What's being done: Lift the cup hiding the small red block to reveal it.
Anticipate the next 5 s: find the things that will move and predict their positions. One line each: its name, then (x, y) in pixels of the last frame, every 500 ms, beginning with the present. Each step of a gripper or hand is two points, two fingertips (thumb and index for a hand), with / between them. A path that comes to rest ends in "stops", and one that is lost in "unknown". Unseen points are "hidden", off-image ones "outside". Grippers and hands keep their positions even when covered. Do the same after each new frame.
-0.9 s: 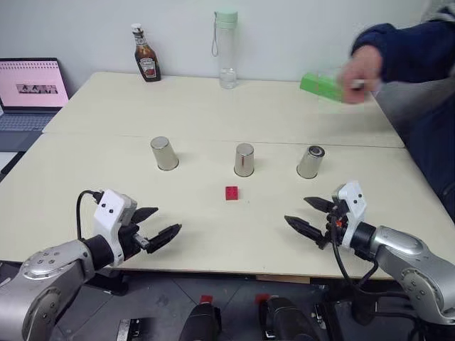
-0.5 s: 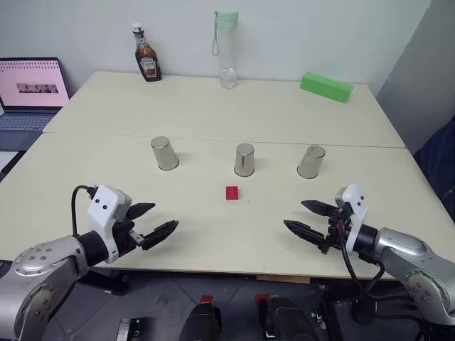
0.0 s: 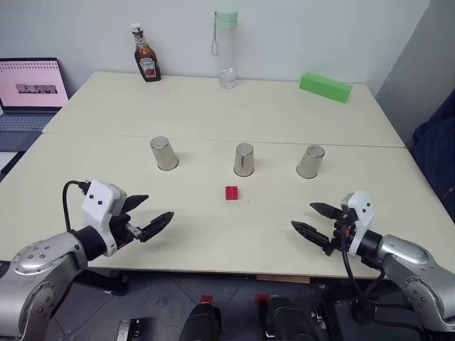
steel cup: (244, 160) (244, 160) (244, 160) (238, 160) (232, 159) (236, 158) hidden hidden (304, 161) stops
steel cup: (311, 162) (311, 162) (311, 162) (311, 162) (311, 162) (307, 167) (241, 160) (228, 158) stops
left gripper: (149, 196)/(174, 212) (149, 195)/(174, 212) (149, 195)/(174, 212) (149, 194)/(174, 211) (149, 193)/(173, 210) (150, 193)/(175, 210) (152, 192)/(177, 208) (156, 190)/(180, 207) (157, 191)/(180, 208) (209, 183)/(229, 208) (227, 176)/(246, 204)
right gripper: (309, 204)/(291, 222) (308, 200)/(289, 217) (308, 201)/(289, 218) (307, 200)/(288, 217) (307, 200)/(288, 217) (307, 196)/(287, 213) (307, 197)/(287, 213) (307, 199)/(287, 215) (308, 197)/(288, 213) (318, 171)/(295, 182) (316, 155)/(291, 161)
hand on the left: outside outside (264, 157)/(234, 145) (253, 163)/(227, 156) (242, 169)/(220, 167) (246, 168)/(224, 164) outside outside (325, 166)/(287, 147) outside outside
hand on the right: outside outside outside outside outside (313, 156)/(296, 171) (246, 152)/(230, 160) (232, 154)/(218, 163) (347, 88)/(341, 104) outside outside

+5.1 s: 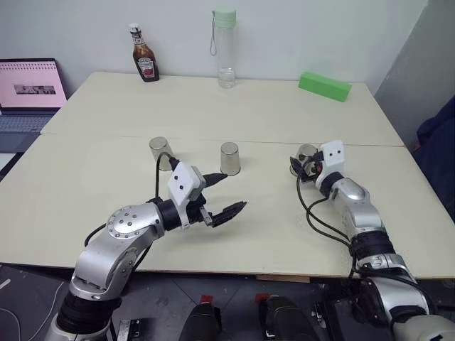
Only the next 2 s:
steel cup: (304, 161) (306, 156) (328, 145) (325, 171) (326, 172)
left gripper: (228, 175)/(247, 202) (224, 178)/(243, 205) (224, 181)/(243, 207) (227, 182)/(246, 209) (224, 187)/(242, 212)
right gripper: (315, 153)/(290, 158) (317, 149)/(294, 153) (340, 142)/(315, 142) (339, 164)/(315, 167) (347, 173)/(320, 176)

